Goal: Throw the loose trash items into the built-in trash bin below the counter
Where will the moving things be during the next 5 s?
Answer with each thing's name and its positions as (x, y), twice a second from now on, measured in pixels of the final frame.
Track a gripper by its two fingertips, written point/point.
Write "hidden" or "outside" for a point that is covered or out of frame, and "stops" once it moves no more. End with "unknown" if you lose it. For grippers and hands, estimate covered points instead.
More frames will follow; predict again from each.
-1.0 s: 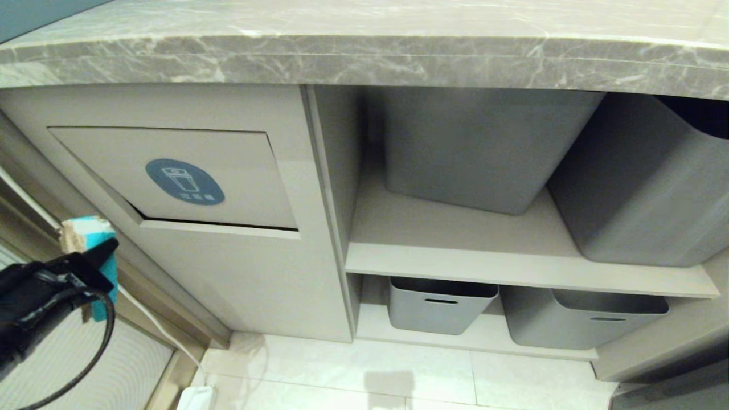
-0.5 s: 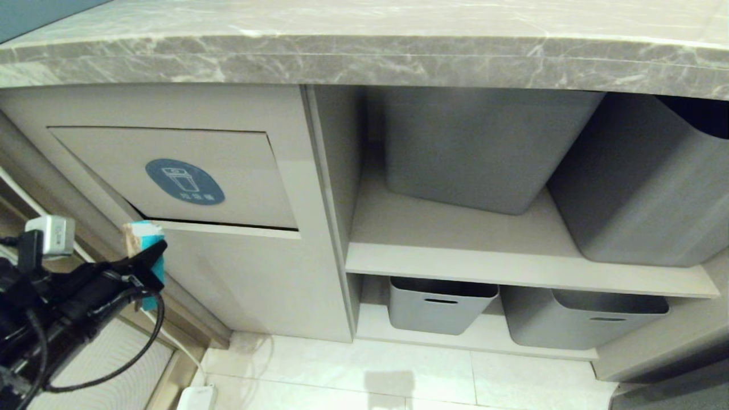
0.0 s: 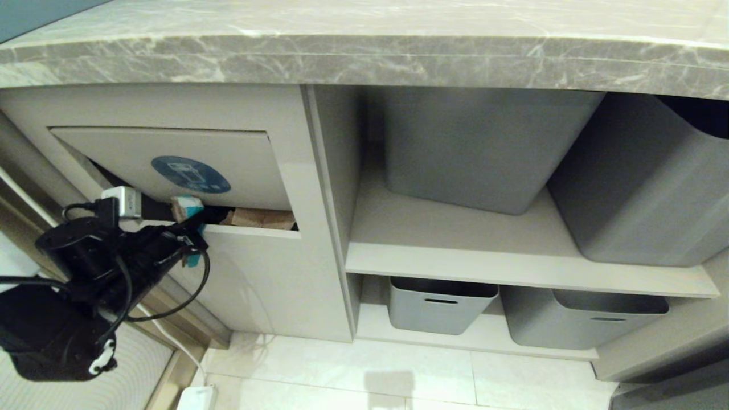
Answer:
teal and white carton: (190, 231) (199, 223) (200, 219) (200, 214) (199, 212) hidden hidden hidden hidden hidden hidden
trash bin flap with blue sticker: (186, 171) (188, 167) (188, 166) (189, 164) (189, 163) (189, 163) (189, 163) (189, 161) (192, 157) (189, 162) (185, 171)
robot's left gripper: (202, 210)/(203, 209) (213, 201)/(214, 201) (211, 194)/(212, 193) (210, 187)/(212, 187) (207, 183)/(209, 182) (197, 188)/(222, 184) (188, 189)/(228, 182) (190, 187)/(234, 178) (201, 174)/(245, 165) (201, 188)/(247, 179) (172, 217)/(223, 208)

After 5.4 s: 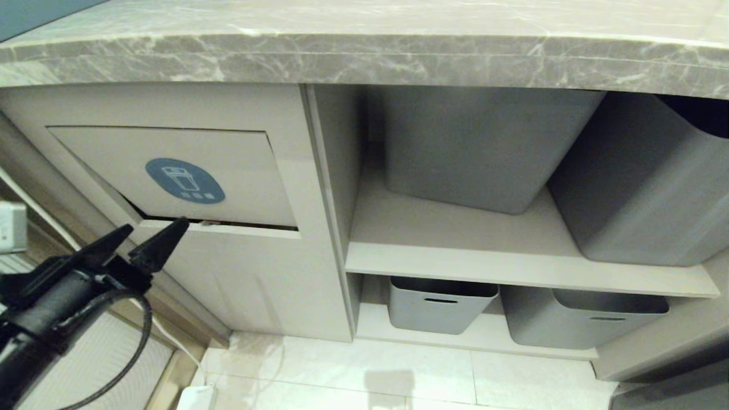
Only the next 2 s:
robot's left gripper: (125, 223)/(184, 216) (57, 311)/(127, 319) outside outside outside

